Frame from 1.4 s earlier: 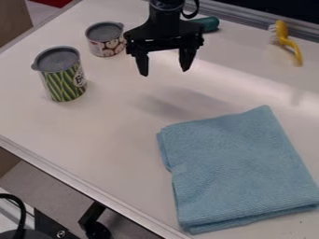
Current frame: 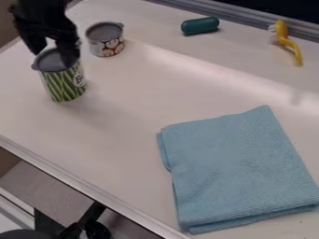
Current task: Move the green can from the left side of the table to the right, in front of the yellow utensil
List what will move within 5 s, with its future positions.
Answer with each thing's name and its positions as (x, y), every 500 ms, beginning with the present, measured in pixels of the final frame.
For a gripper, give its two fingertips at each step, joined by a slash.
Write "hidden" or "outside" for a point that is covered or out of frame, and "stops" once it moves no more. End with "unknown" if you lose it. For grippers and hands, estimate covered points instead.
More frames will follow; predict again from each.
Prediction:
green beans can: (61, 74) (61, 74) (62, 74) (62, 74) (77, 71) (100, 69) (135, 65) (172, 60) (204, 53) (231, 47) (251, 43)
black robot gripper: (36, 54)/(69, 66) (32, 59)/(58, 74) (29, 64)/(46, 81) (26, 69)/(35, 89) (43, 71)/(55, 92) (65, 73)/(83, 94) (101, 72)/(123, 92) (140, 70)/(166, 87) (173, 64)/(202, 80) (201, 57)/(231, 73) (221, 58)/(252, 72)

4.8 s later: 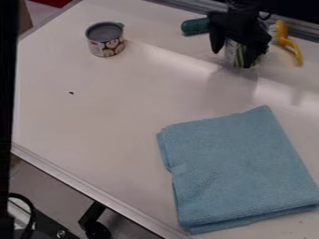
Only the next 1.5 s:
green beans can: (246, 43) (257, 42) stops
black robot gripper: (216, 53)/(247, 68) (218, 61)/(250, 74) (179, 55)/(213, 66) (148, 50)/(183, 59)

